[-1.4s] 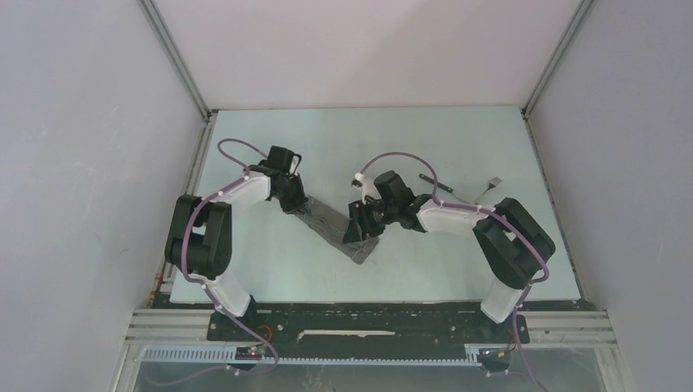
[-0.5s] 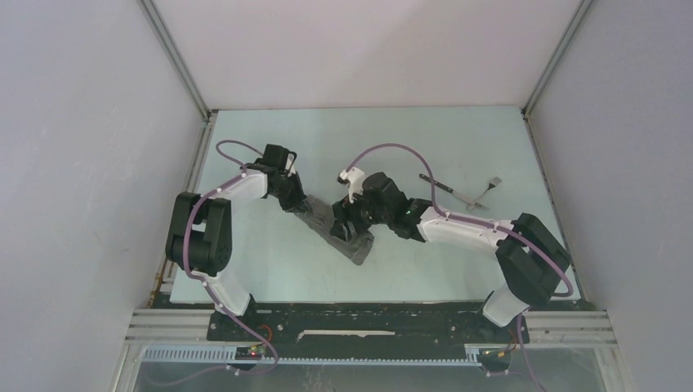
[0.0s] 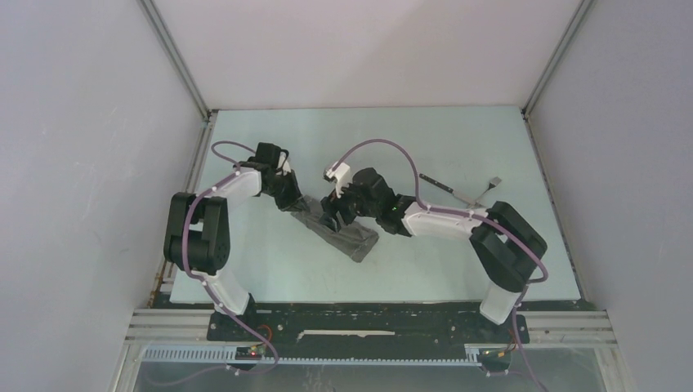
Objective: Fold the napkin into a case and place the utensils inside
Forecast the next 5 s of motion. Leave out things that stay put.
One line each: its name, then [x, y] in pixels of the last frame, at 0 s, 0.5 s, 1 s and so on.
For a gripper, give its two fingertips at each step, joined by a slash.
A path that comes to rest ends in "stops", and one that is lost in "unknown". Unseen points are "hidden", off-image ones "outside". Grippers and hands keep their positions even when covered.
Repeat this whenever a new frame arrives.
robot's left gripper: [308, 209]/[308, 209] [310, 208]/[310, 208] [309, 209]/[309, 209] [309, 209]/[309, 209] [293, 205]/[310, 196] [297, 225]/[303, 222] [306, 214]/[311, 212] [302, 218]/[309, 216] [301, 216]/[306, 215] stops
robot's right gripper: [319, 221]/[331, 206] [312, 223]/[320, 211] [310, 224]/[317, 212] stops

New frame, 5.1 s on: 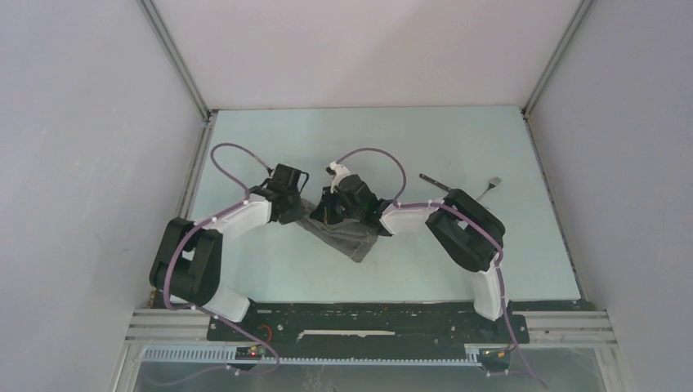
grey cloth napkin: [342, 230] [338, 232] [333, 234] [329, 236] [329, 237] [329, 237] [327, 237] [328, 237] [324, 237] stops
robot's left gripper: [299, 217]/[299, 217] [298, 218]/[298, 218] [295, 218]/[295, 218] [293, 219]/[293, 219] [292, 225]/[292, 225] [292, 224]/[292, 224] [290, 223]/[290, 223] [291, 226]/[291, 226] [291, 225]/[291, 225] [278, 234]/[282, 232] [272, 236]/[278, 232]
robot's right gripper: [311, 216]/[311, 216] [310, 222]/[310, 222] [309, 224]/[309, 224] [300, 229]/[300, 229] [297, 234]/[301, 231] [293, 233]/[299, 228] [296, 229]/[296, 229] [293, 226]/[293, 226] [290, 227]/[295, 226] [297, 229]/[300, 229] [282, 214]/[284, 214]

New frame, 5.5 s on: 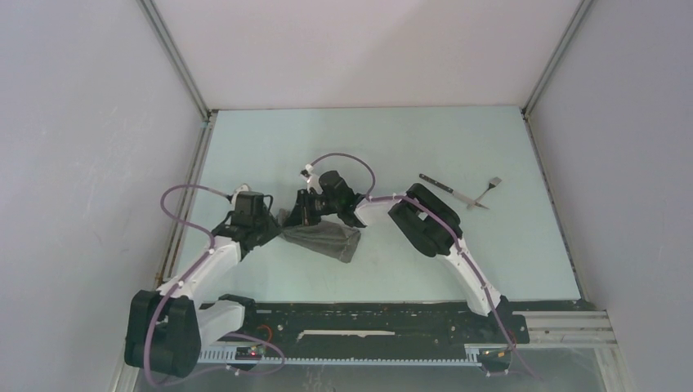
robot's left gripper: [272, 232]/[279, 228] [279, 233]/[280, 232] [278, 232]/[278, 232] [278, 232]/[278, 232] [278, 232]/[278, 232] [278, 231]/[278, 231] [276, 227]/[277, 227] [257, 228]/[263, 221] [266, 238]/[268, 235] [260, 230]/[262, 227] [267, 224]/[267, 223]
robot's right gripper: [284, 226]/[285, 226] [283, 226]/[284, 226] [280, 232]/[280, 232] [287, 237]/[290, 236] [273, 215]/[277, 213] [280, 228]/[281, 227] [275, 227]/[276, 227] stops

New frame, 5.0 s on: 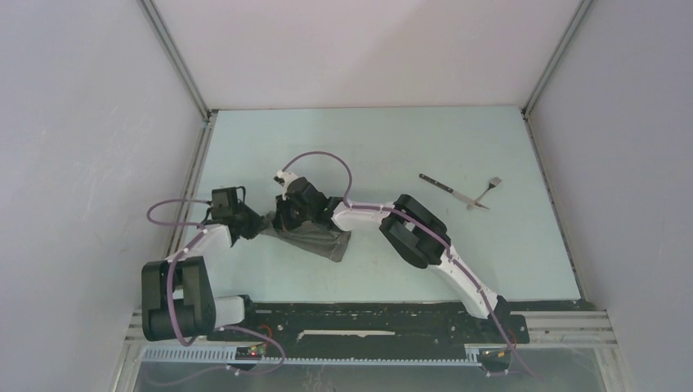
robot's left gripper: [267, 223]/[267, 223] [265, 234]/[269, 229] [271, 238]/[271, 238] [267, 231]/[270, 228] [267, 235]/[269, 233] [264, 236]/[268, 232] [266, 232]/[266, 232] [265, 232]/[266, 231] [269, 241]/[271, 239] stops

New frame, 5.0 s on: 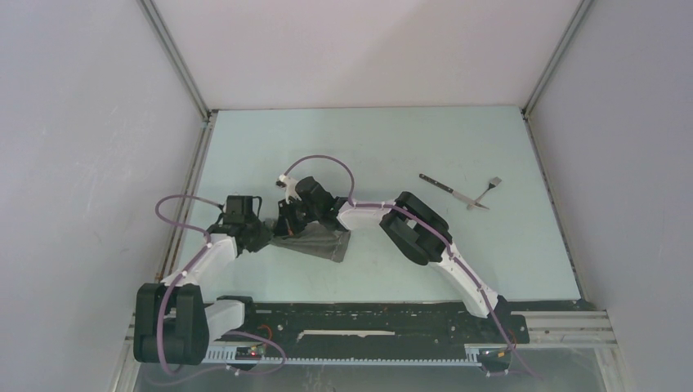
robot's left gripper: [268, 240]/[269, 239] [267, 236]/[267, 236] [268, 227]/[268, 227] [254, 234]/[261, 227] [254, 250]/[260, 245] [254, 246]/[259, 241] [256, 246]/[261, 241] [255, 242]/[261, 236] [260, 241]/[262, 239] [263, 242]/[266, 240] [263, 247]/[266, 244]

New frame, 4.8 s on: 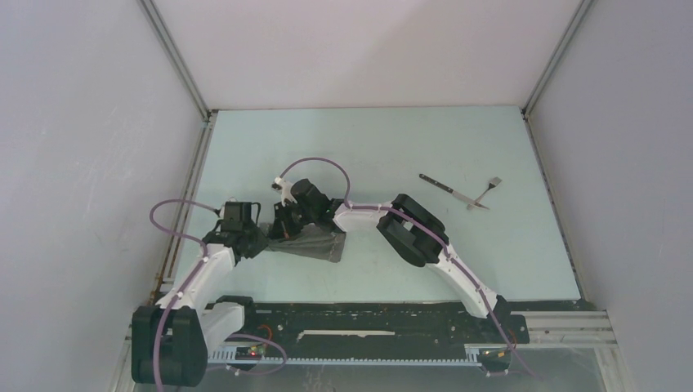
grey cloth napkin: [304, 240] [304, 240] [299, 245] [296, 248] [296, 249] [296, 250] [297, 258] [296, 258] [296, 258] [304, 260] [309, 261]
robot's left gripper: [263, 246]/[266, 244] [263, 245]/[263, 245] [261, 239]/[261, 239] [259, 239]/[259, 239] [247, 244]/[256, 234] [248, 255]/[256, 242] [281, 219]/[290, 208] [272, 215]/[287, 201] [274, 249]/[289, 233] [298, 254]/[306, 242] [276, 246]/[289, 231]
robot's right gripper: [269, 239]/[269, 239] [269, 239]/[269, 239] [264, 246]/[264, 246] [262, 247]/[262, 247] [260, 246]/[260, 246] [263, 249]/[263, 249] [285, 237]/[285, 237] [294, 227]/[298, 227] [302, 232]/[315, 228] [334, 265]/[347, 260] [316, 262]/[335, 257]

